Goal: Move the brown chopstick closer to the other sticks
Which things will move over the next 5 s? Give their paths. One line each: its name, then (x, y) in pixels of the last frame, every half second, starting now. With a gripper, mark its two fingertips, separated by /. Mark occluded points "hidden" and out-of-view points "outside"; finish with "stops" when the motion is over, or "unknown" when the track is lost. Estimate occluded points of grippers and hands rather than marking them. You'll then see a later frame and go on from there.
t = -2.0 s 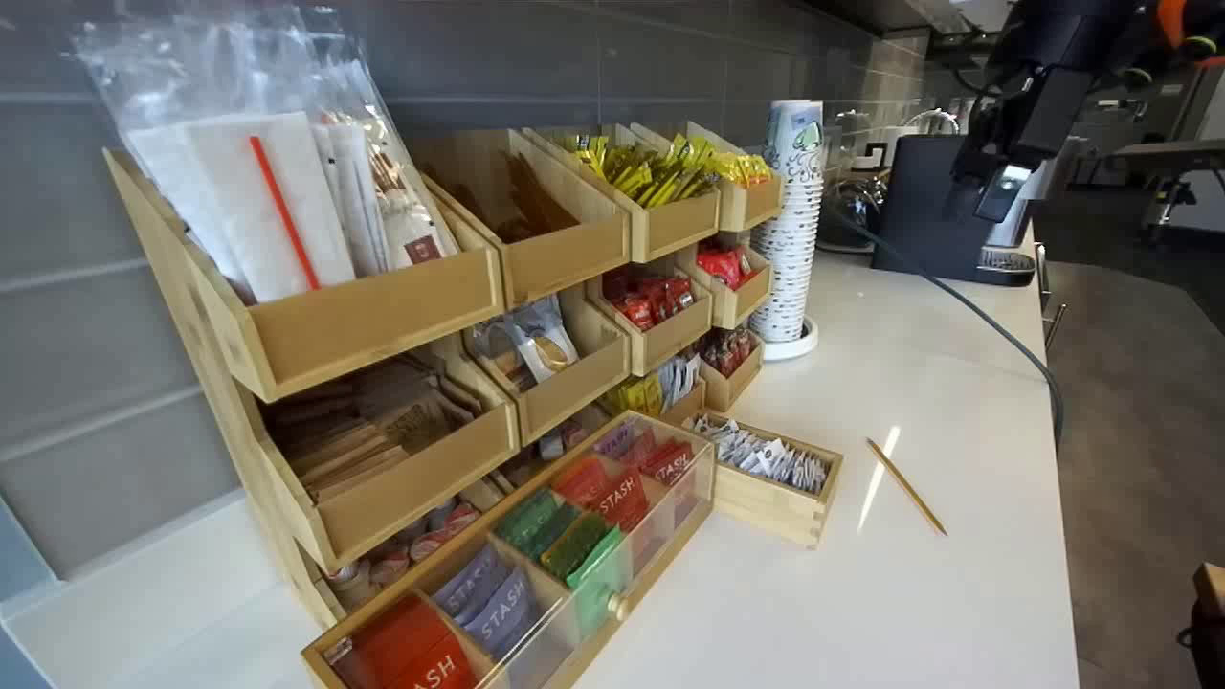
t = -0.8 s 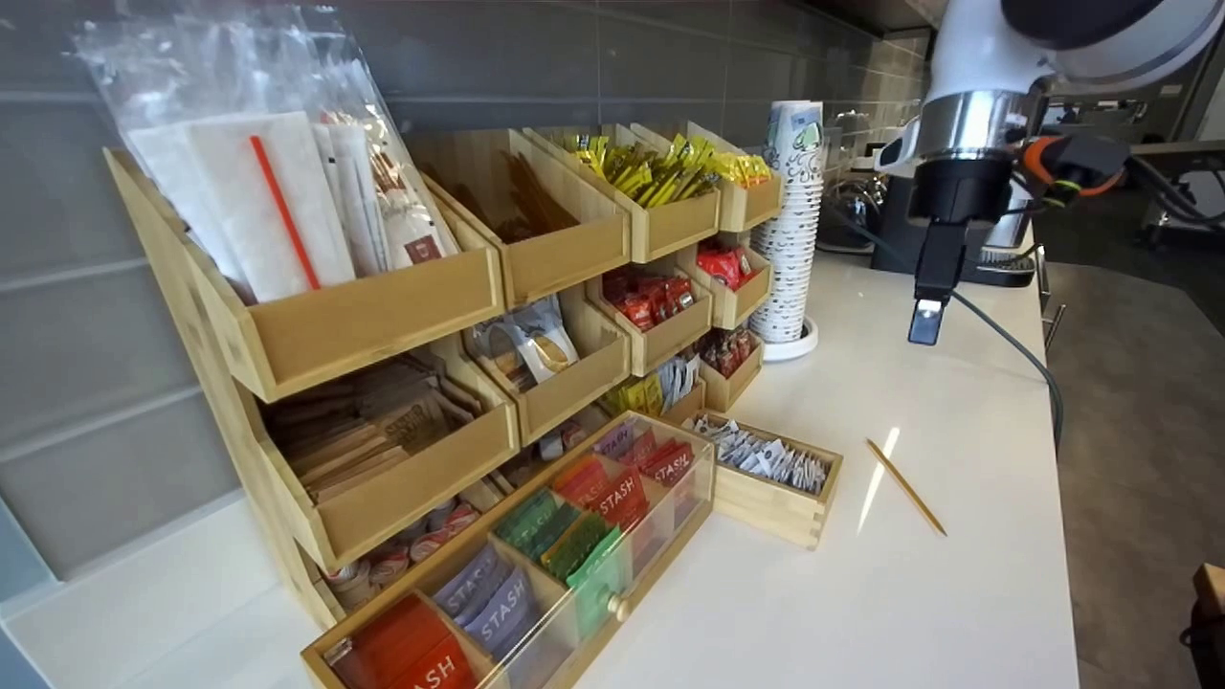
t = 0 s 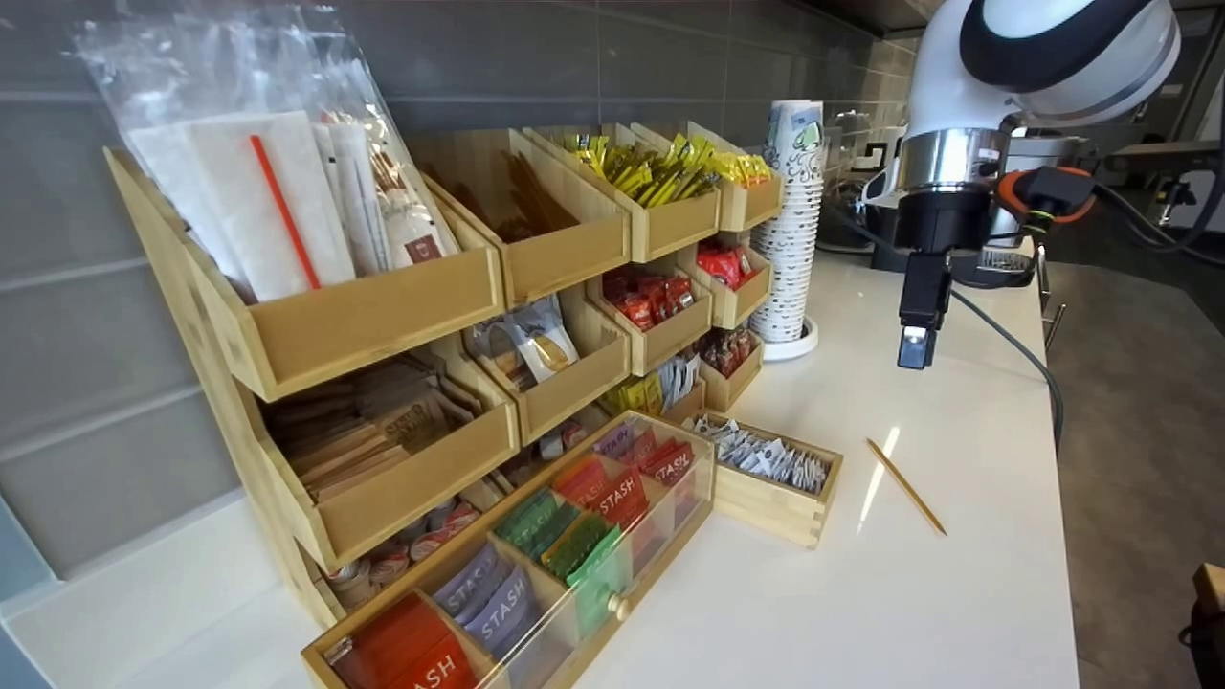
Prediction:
gripper: (923, 365)/(913, 370) (921, 374)/(905, 381) (923, 399)/(895, 409) (943, 409)/(914, 418) (942, 419)/(904, 432) (938, 433)/(885, 448) (912, 427)/(855, 438) (898, 431)/(840, 440) (898, 441)/(848, 449) (886, 449)/(866, 452) (875, 448)/(873, 449)

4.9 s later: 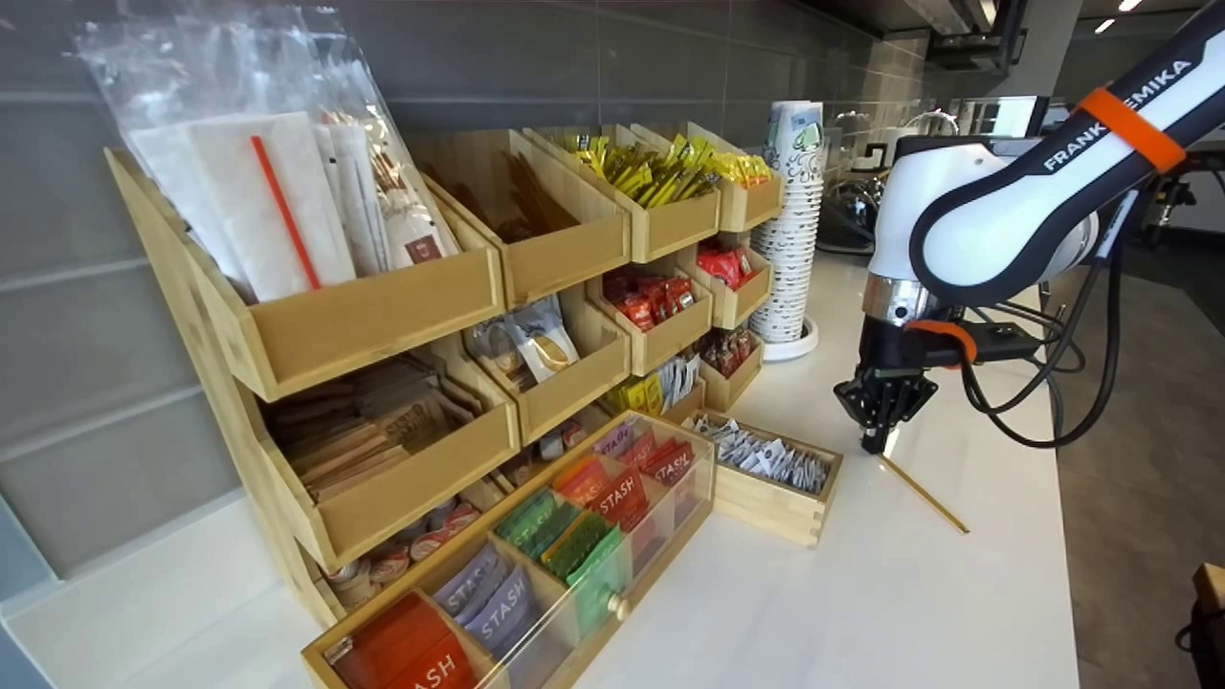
brown chopstick: (919, 488) (915, 461) (937, 404) (950, 379) (913, 338) (866, 232) (808, 142) (797, 131) (731, 63) (648, 33) (603, 29)
gripper: (876, 449)/(874, 449) (870, 426)/(868, 426) (888, 358)/(887, 359) (904, 341)/(902, 341) (864, 292)/(864, 292) (843, 167)/(843, 167) (778, 40)/(779, 37) (771, 28)/(772, 25) outside outside outside

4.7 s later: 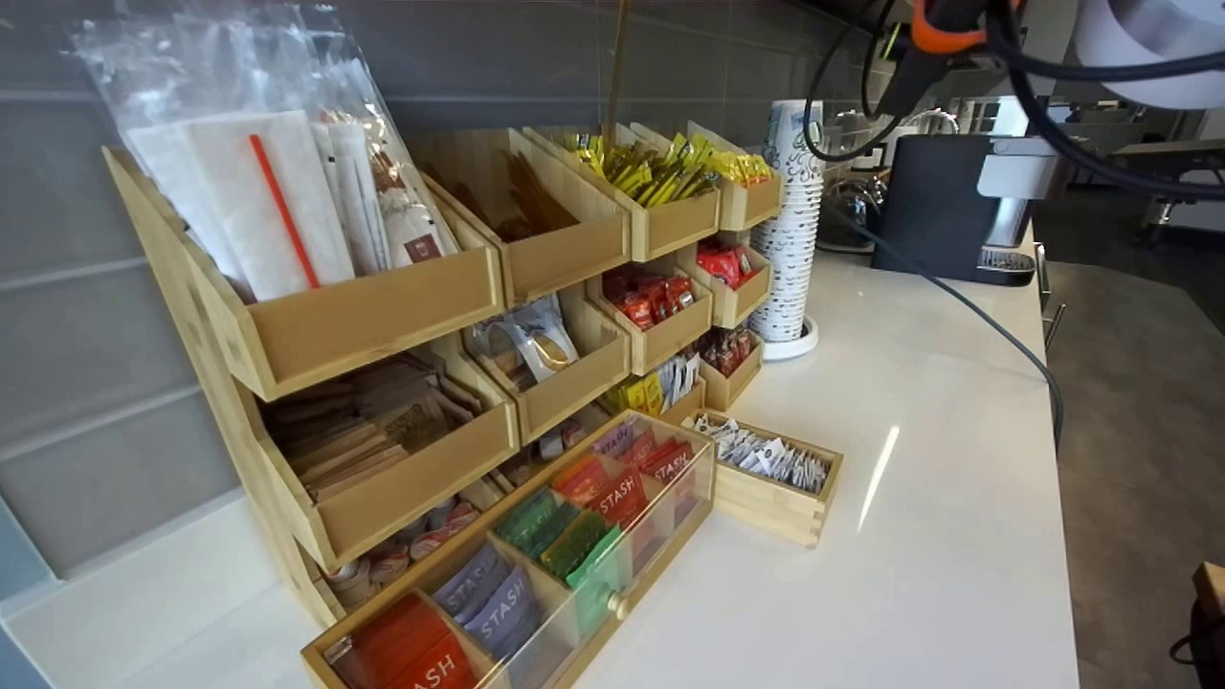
brown chopstick: (620, 23) (594, 32) (569, 40) (552, 88) (554, 111) (559, 127) (569, 140) (586, 164) (610, 198) (616, 203) (618, 205)
gripper: outside outside outside (560, 7)/(558, 5) (555, 32)/(552, 30) (564, 55)/(540, 37) (584, 62)/(534, 26) (591, 56)/(538, 28) (600, 46)/(547, 37) (614, 49)/(564, 58) (626, 67)/(590, 78)

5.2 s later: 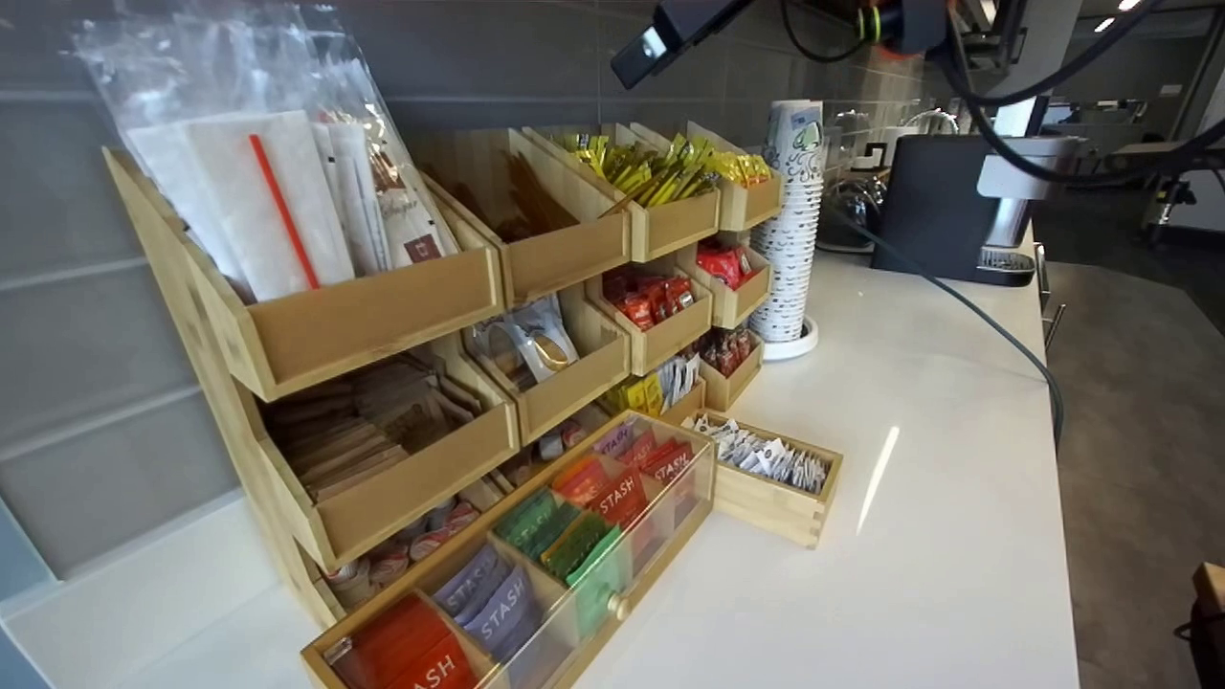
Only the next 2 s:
gripper: (649, 66)/(624, 76) (768, 121)/(792, 134) (916, 115)/(1005, 114) (971, 85)/(1065, 78) (971, 84)/(1065, 78)

